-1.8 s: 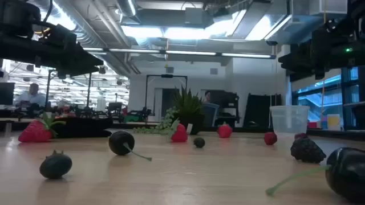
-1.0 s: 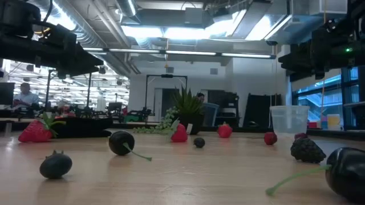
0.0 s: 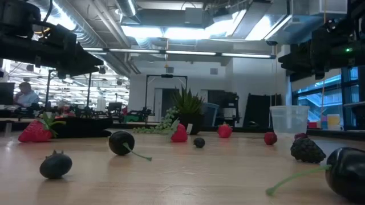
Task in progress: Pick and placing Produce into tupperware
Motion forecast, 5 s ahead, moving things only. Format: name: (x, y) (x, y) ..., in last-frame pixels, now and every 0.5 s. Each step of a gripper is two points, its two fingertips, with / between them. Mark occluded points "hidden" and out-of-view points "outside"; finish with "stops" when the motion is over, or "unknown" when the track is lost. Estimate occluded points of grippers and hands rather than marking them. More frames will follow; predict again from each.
dark red raspberry: (301, 139) (301, 139) (301, 139) (301, 139) (301, 139) (301, 139) (301, 139) (301, 139) (296, 128) (286, 111) (277, 93)
robot's right gripper: (279, 61)/(281, 66) (279, 61)/(281, 66) (279, 61)/(281, 66) (279, 60)/(281, 67) (280, 54)/(279, 63) (279, 70)/(282, 79) (289, 111)/(293, 115) (296, 131)/(297, 129) (302, 144)/(302, 140) (302, 143)/(302, 142) (281, 102)/(282, 102)

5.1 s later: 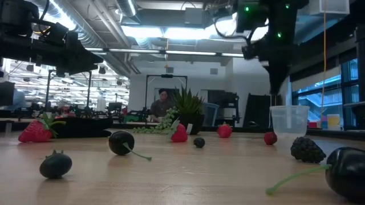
dark red raspberry: (275, 90) (279, 92) (285, 99) (290, 112) (289, 121) (288, 129) stops
robot's right gripper: (275, 94)/(276, 93) (278, 86)/(280, 85) (280, 102)/(282, 101) (288, 115)/(290, 114) (286, 115)/(289, 114) (285, 114)/(290, 112) (287, 75)/(292, 80) (327, 83)/(327, 91) (356, 113)/(355, 122) (359, 116)/(356, 124) (355, 112)/(340, 122)

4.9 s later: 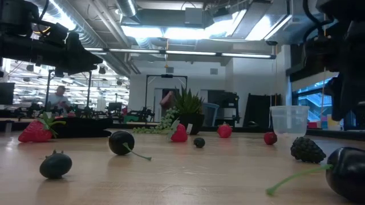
red raspberry: hidden hidden hidden hidden hidden (325, 93) (311, 78) (293, 78) (287, 94) (288, 111) (288, 128)
robot's right gripper: (349, 108)/(338, 119) outside/(361, 126) outside outside outside outside/(358, 126) (298, 71)/(301, 71) (283, 80)/(287, 80) (285, 107)/(289, 107) (290, 120)/(294, 120) (288, 121)/(294, 120)

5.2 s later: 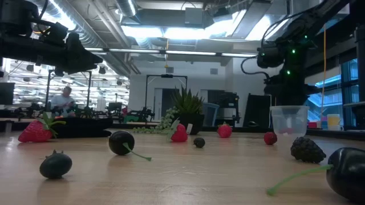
robot's right gripper: (286, 117)/(291, 116) (288, 84)/(291, 85) (327, 64)/(326, 69) (363, 102)/(357, 107) outside outside outside outside outside outside (329, 88)/(332, 88)

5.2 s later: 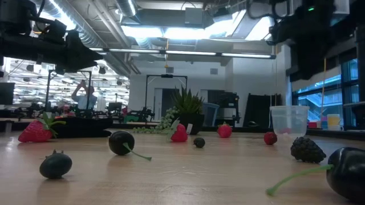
small dark berry: (306, 75) (290, 85) (281, 95) (284, 107) (288, 120) (291, 124) (293, 127) (296, 131) stops
red raspberry: (270, 138) (270, 138) (270, 138) (270, 138) (270, 138) (270, 138) (270, 138) (270, 138) (270, 138) (277, 138) (279, 138)
robot's right gripper: (304, 79)/(308, 79) (286, 89)/(289, 88) (279, 99)/(283, 98) (287, 114)/(291, 113) (286, 123)/(290, 122) (283, 123)/(291, 121) (263, 91)/(270, 92) (245, 87)/(243, 90) (257, 109)/(250, 111) (266, 143)/(258, 141) (265, 150)/(260, 148)

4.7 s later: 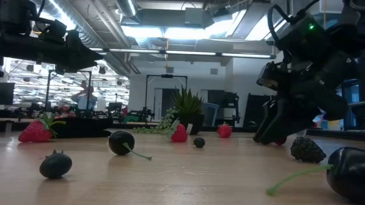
red raspberry: (280, 138) (278, 138) (279, 138) (275, 98) (287, 80) (294, 96) (297, 109) (293, 127) (292, 130) stops
robot's right gripper: (265, 149)/(259, 147) (264, 150)/(261, 149) (259, 144)/(258, 144) (245, 96)/(245, 96) (274, 81)/(274, 81) (281, 99)/(281, 99) (287, 114)/(287, 114) (282, 113)/(285, 112) (266, 98)/(273, 98) (249, 83)/(249, 87) (230, 95)/(230, 96)

